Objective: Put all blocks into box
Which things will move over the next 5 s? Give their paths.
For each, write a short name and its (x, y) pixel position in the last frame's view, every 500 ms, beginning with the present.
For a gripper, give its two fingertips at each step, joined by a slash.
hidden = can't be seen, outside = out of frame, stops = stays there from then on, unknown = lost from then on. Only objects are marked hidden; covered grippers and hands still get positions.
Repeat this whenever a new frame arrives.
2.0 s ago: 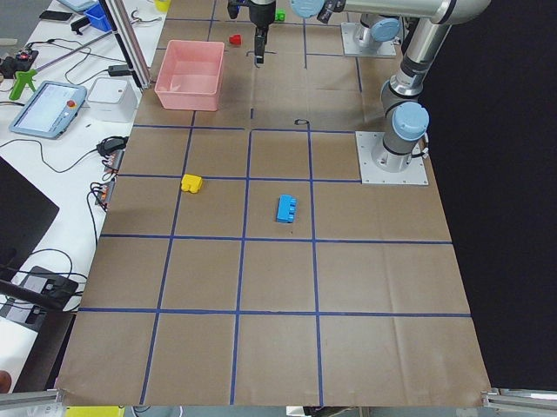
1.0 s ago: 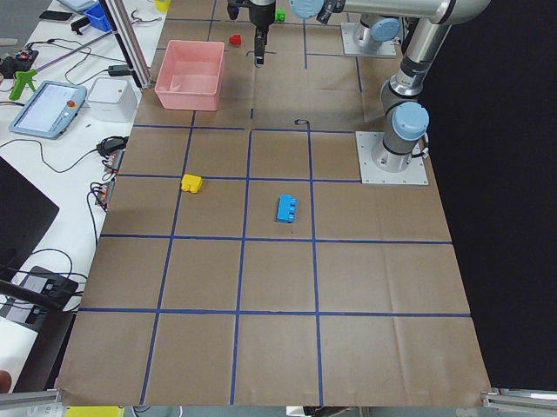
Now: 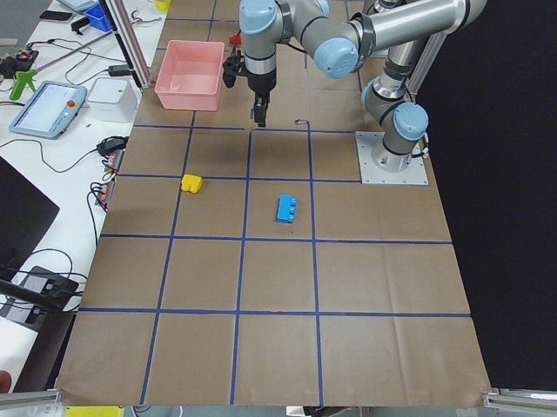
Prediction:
green block: hidden hidden hidden (278, 15) (278, 15) (278, 15) (278, 14) (276, 10) (262, 13) (235, 25) (208, 36)
robot's left gripper: (263, 127)/(266, 105) (284, 170)/(289, 145) (284, 175)/(299, 152) (277, 168)/(306, 158) (269, 165)/(298, 169) (271, 176)/(297, 182) (272, 186)/(297, 191) (271, 197)/(295, 200) (273, 202)/(296, 205) (277, 207)/(300, 210) (279, 210)/(302, 212)
robot's right gripper: (272, 3)/outside outside outside outside (279, 11)/(278, 1) (281, 18)/(280, 8) (280, 21)/(280, 11) (280, 20)/(280, 13) (269, 3)/outside outside (213, 27)/(210, 20)

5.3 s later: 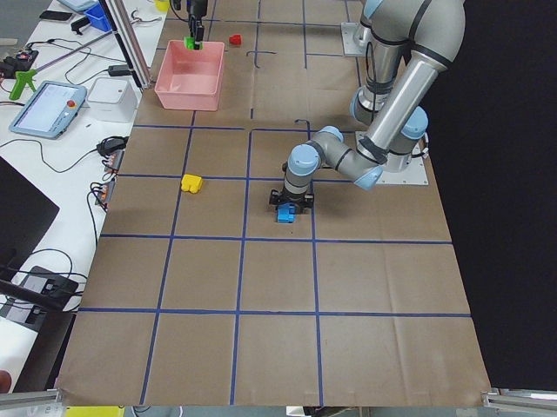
blue block: (286, 208) (286, 208) (283, 207) (270, 202) (253, 186) (227, 141) (209, 106) (198, 86) (194, 82) (192, 79) hidden
green block: (192, 43) (193, 63) (193, 77) (193, 77) (193, 77) (193, 77) (193, 77) hidden hidden hidden hidden
robot's left gripper: (278, 208)/(300, 211) (277, 207)/(298, 209) (279, 208)/(294, 210) (269, 209)/(285, 211) (245, 186)/(263, 186) (217, 140)/(234, 136) (195, 103)/(209, 95) (186, 86)/(195, 77) (187, 85)/(193, 75) (186, 82)/(191, 71) (177, 69)/(184, 54)
robot's right gripper: (198, 48)/(195, 42) (195, 59)/(191, 51) (197, 44)/(193, 34) (209, 11)/outside (219, 26)/(218, 14) (229, 38)/(229, 26) (237, 46)/(237, 34) (238, 47)/(238, 38) (235, 43)/(235, 39) (228, 27)/(227, 22) (216, 5)/(214, 1)

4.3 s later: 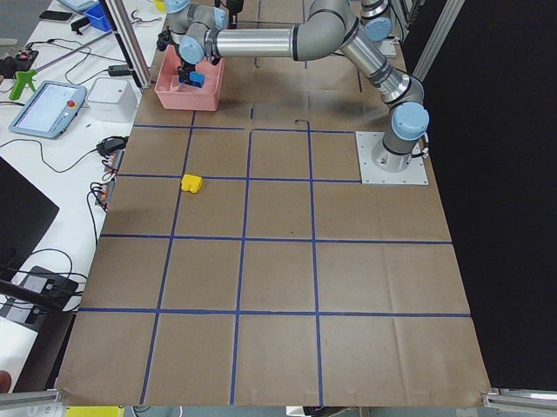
yellow block: (191, 183) (191, 183) (191, 183) (191, 183) (191, 183) (191, 183) (192, 183) (192, 181) (192, 179) (190, 173) (186, 163)
red block: hidden hidden hidden hidden (182, 47) (197, 70) (211, 90) (211, 90) (211, 90) (211, 90) hidden
robot's left gripper: (188, 84)/(193, 75) (180, 74)/(187, 59) (171, 78)/(179, 62) (167, 126)/(176, 107) (178, 167)/(186, 146) (181, 184)/(188, 164) (184, 191)/(191, 172) (186, 191)/(192, 174) (188, 188)/(192, 178) (188, 181)/(189, 178) (185, 174)/(185, 172)
robot's right gripper: (232, 37)/(232, 32) (221, 12)/(219, 7) (210, 10)/(209, 7) (188, 39)/(186, 36) (186, 53)/(182, 49) (189, 53)/(182, 45) (202, 41)/(196, 33) (240, 10)/(237, 1) outside outside outside

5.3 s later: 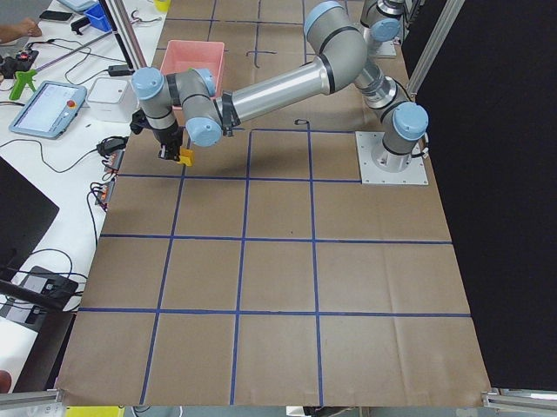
yellow block: (184, 156) (187, 126) (190, 96) (192, 75) (192, 81) stops
robot's left gripper: (178, 161)/(179, 160) (173, 126)/(174, 125) (182, 84)/(182, 82) (189, 78)/(189, 77) (190, 81)/(190, 76) (186, 74)/(189, 58) (199, 75)/(204, 56) (233, 77)/(238, 58) (250, 70)/(254, 51) (254, 64)/(258, 46) (255, 64)/(259, 47)

